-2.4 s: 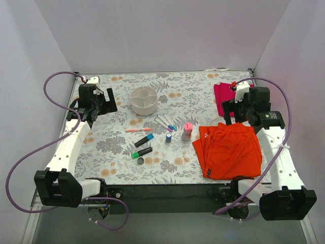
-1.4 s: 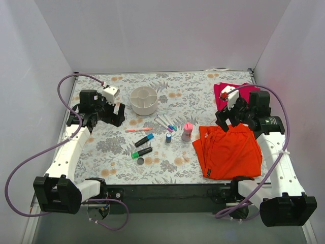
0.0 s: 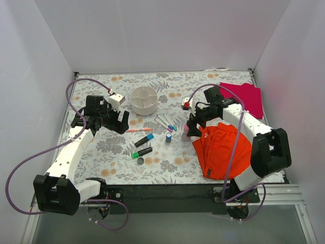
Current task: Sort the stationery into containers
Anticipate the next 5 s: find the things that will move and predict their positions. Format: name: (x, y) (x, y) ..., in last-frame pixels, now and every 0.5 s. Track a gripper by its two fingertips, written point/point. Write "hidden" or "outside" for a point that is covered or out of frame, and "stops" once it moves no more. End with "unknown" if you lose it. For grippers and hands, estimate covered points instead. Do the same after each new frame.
pink-capped clear tube: (187, 132) (180, 117) (172, 101) (163, 84) (153, 84) (145, 87) (143, 90) (143, 92) (143, 95) (143, 95) (145, 94)
robot's left gripper: (115, 120)/(129, 127) (115, 122)/(129, 128) (115, 124)/(129, 130) (114, 127)/(128, 133) (112, 127)/(127, 133) (112, 128)/(126, 133) (112, 128)/(126, 133) (113, 128)/(127, 133) (115, 105)/(129, 106) (121, 99)/(122, 99) (130, 100)/(131, 100)
robot's right gripper: (187, 135)/(189, 122) (186, 135)/(187, 125) (185, 129)/(186, 122) (168, 85)/(170, 77) (148, 93)/(150, 85) (143, 85)/(145, 77) (142, 89)/(144, 82) (142, 92)/(145, 85) (144, 90)/(149, 83) (166, 82)/(170, 80) (163, 90)/(165, 89)

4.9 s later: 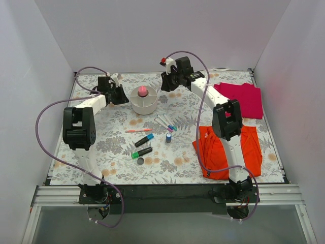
pink-capped clear tube: (143, 95) (153, 94) (162, 94) stops
round white organizer: (144, 101) (153, 100) (162, 100) stops
robot's left gripper: (129, 101)/(129, 101) (140, 99)/(140, 99) (140, 101)/(148, 101) (118, 108)/(130, 107) (118, 113)/(130, 112) (117, 114)/(130, 113) (117, 114)/(130, 114) (120, 112)/(132, 112) (151, 108)/(157, 117) (176, 121)/(175, 130) (179, 129)/(177, 136)
robot's right gripper: (162, 89)/(164, 87) (167, 94)/(169, 93) (184, 101)/(188, 99) (176, 128)/(179, 125) (175, 128)/(177, 125) (174, 129)/(175, 127) (174, 128)/(174, 128) (184, 124)/(184, 124) (189, 122)/(192, 117) (206, 111)/(209, 107) (213, 116)/(216, 113)

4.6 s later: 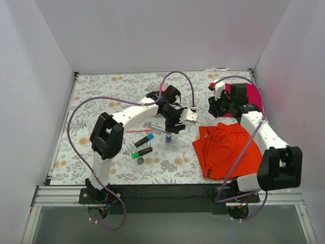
teal-capped white marker: (168, 127) (168, 127) (167, 127) (172, 115) (169, 94) (162, 78) (156, 80) (156, 86) (156, 89) (157, 91) hidden
purple-capped white marker: (160, 129) (160, 129) (159, 131) (156, 133) stops
robot's left gripper: (180, 124)/(178, 133) (179, 130)/(177, 136) (179, 130)/(178, 134) (184, 119)/(184, 120) (182, 77)/(183, 79) (165, 64)/(166, 65) (155, 64)/(156, 65) (156, 73)/(158, 74) (151, 78)/(154, 81) (157, 103)/(158, 113) (160, 125)/(159, 131)
robot's right gripper: (209, 111)/(212, 108) (214, 115)/(217, 113) (217, 115)/(220, 113) (218, 113)/(221, 111) (221, 108)/(224, 107) (223, 110)/(226, 108) (224, 111)/(227, 110) (224, 112)/(226, 110) (224, 111)/(227, 110) (223, 119)/(226, 118) (223, 125)/(226, 123)

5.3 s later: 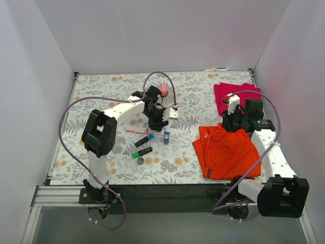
blue-capped white marker: (158, 131) (158, 131) (158, 131) (158, 132) (158, 133) (158, 133) (158, 133) (159, 133) (163, 123) (173, 80) (154, 64)
robot's left gripper: (161, 126)/(161, 131) (165, 125)/(165, 130) (166, 127)/(166, 131) (166, 128)/(166, 133) (167, 130)/(166, 135) (165, 130)/(164, 135) (164, 132)/(163, 137) (166, 132)/(165, 137) (168, 133)/(168, 134) (176, 71)/(177, 72) (154, 56)/(155, 56)
robot's right gripper: (222, 125)/(225, 124) (219, 120)/(222, 119) (220, 119)/(223, 118) (220, 119)/(222, 117) (220, 118)/(222, 117) (220, 118)/(222, 117) (220, 119)/(222, 117) (219, 119)/(222, 118) (220, 119)/(223, 118) (222, 113)/(225, 112) (224, 112)/(227, 111)

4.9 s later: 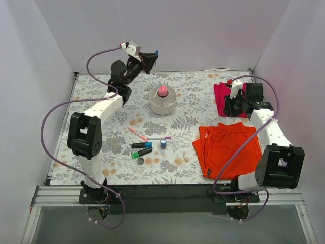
blue-capped white marker: (155, 62) (152, 73) (154, 83) (155, 87) (156, 90) stops
purple-capped white marker: (159, 138) (159, 138) (159, 138) (159, 138) (159, 138) (159, 138) (159, 138) (159, 137) (160, 136) (159, 129) (150, 84)
robot's left gripper: (155, 54)/(157, 55) (152, 66)/(153, 66) (155, 77)/(156, 77) (150, 78)/(158, 81) (151, 100)/(155, 111) (152, 126)/(155, 138) (158, 130)/(159, 136) (164, 133)/(165, 139) (167, 133)/(168, 137) (168, 134)/(168, 136) (171, 75)/(172, 77)
robot's right gripper: (224, 111)/(227, 110) (225, 113)/(228, 112) (225, 113)/(228, 112) (224, 114)/(227, 113) (218, 116)/(223, 112) (215, 116)/(221, 111) (215, 118)/(221, 114) (215, 120)/(221, 115) (215, 122)/(221, 117) (216, 122)/(222, 118) (220, 112)/(226, 109)

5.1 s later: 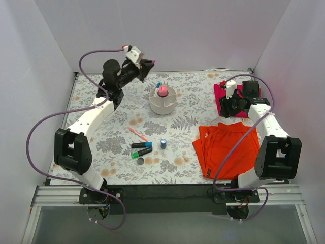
purple-capped white marker: (148, 72) (148, 75) (151, 81) (154, 83) (156, 87) (155, 92) stops
robot's left gripper: (154, 62)/(155, 64) (154, 67)/(156, 68) (154, 74)/(156, 75) (158, 74)/(159, 75) (159, 79)/(162, 81) (146, 67)/(159, 75) (149, 107)/(155, 123) (136, 115)/(144, 126) (120, 127)/(130, 137) (129, 126)/(134, 138) (132, 121)/(135, 132)
robot's right gripper: (221, 113)/(227, 109) (224, 109)/(230, 106) (223, 110)/(230, 107) (222, 111)/(229, 108) (222, 111)/(229, 108) (219, 109)/(225, 106) (205, 119)/(209, 113) (185, 135)/(186, 126) (166, 137)/(164, 128) (165, 139)/(163, 131) (168, 139)/(167, 131)

